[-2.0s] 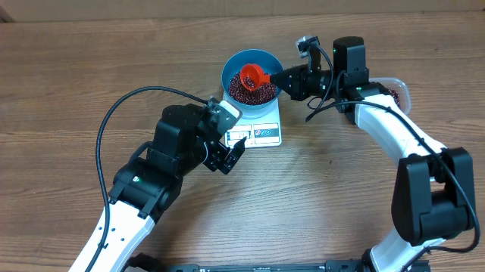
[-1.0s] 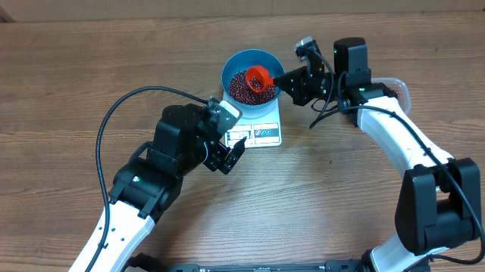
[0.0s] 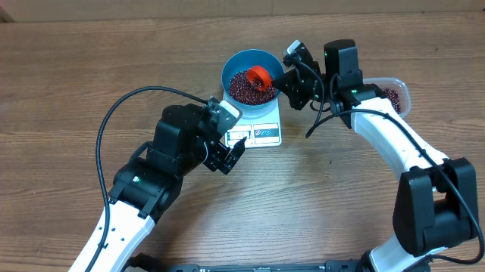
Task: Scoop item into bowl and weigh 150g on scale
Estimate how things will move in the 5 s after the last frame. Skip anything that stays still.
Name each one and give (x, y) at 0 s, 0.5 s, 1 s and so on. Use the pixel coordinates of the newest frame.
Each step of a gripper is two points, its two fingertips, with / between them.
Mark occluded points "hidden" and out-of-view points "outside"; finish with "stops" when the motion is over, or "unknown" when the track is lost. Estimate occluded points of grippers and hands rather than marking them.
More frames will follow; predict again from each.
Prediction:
red scoop with blue handle tip: (269, 80) (266, 80) (266, 78) (306, 66) (318, 63) (316, 63) (314, 64) (306, 65) (296, 66) (286, 68) (285, 68)
robot's right gripper: (276, 81)/(276, 81) (273, 82)/(273, 82) (274, 78)/(274, 78) (322, 66)/(322, 66) (330, 66)/(330, 66) (329, 66)/(329, 66) (328, 67)/(328, 67) (297, 71)/(297, 71) (289, 69)/(290, 69) stops

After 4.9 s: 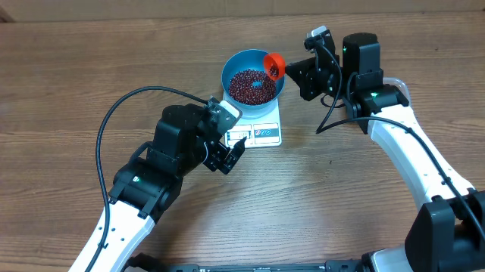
red scoop with blue handle tip: (285, 68) (282, 69) (279, 71) (279, 72) (278, 73) (279, 74) (294, 69) (322, 66) (340, 68) (385, 80) (394, 93)
robot's right gripper: (289, 69)/(290, 68) (288, 70)/(288, 70) (284, 73)/(284, 73) (282, 74)/(282, 74) (284, 74)/(284, 74) (284, 74)/(284, 74) (302, 68)/(302, 68) (331, 66)/(331, 66) (350, 68)/(350, 68) (392, 82)/(392, 82) (395, 96)/(395, 96)

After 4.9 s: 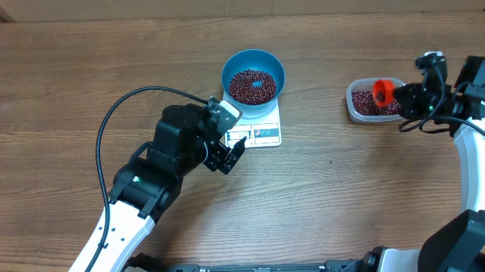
red scoop with blue handle tip: (393, 93) (396, 93) (388, 98) (381, 103) (377, 111) stops
robot's right gripper: (396, 94)/(396, 94) (394, 94)/(394, 94) (411, 96)/(411, 96) (385, 94)/(392, 101) (384, 113)/(402, 131) (375, 115)/(407, 134) (389, 103)/(430, 107) stops

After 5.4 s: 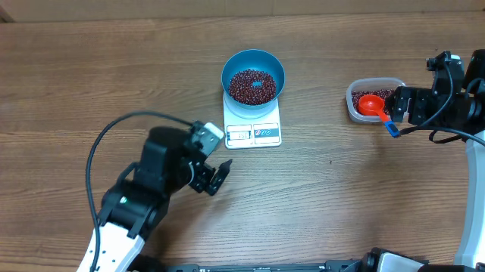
robot's left gripper: (197, 138)/(229, 163) (183, 143)/(217, 168) (163, 146)/(203, 166) (146, 154)/(187, 166) (136, 156)/(177, 161) stops
robot's right gripper: (389, 104)/(430, 107) (389, 104)/(430, 107) (389, 104)/(430, 106) (389, 104)/(430, 107) (389, 104)/(430, 106) (389, 104)/(430, 107) (389, 104)/(430, 107) (389, 104)/(430, 106) (389, 104)/(430, 106) (389, 101)/(431, 104) (392, 84)/(434, 88)

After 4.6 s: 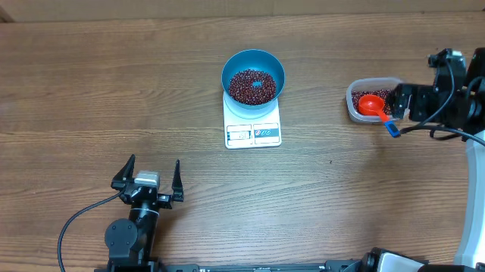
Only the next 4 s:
robot's right gripper: (391, 95)/(432, 98) (386, 85)/(429, 88) (353, 123)/(394, 116) (344, 148)/(383, 141) (339, 156)/(379, 148) stops

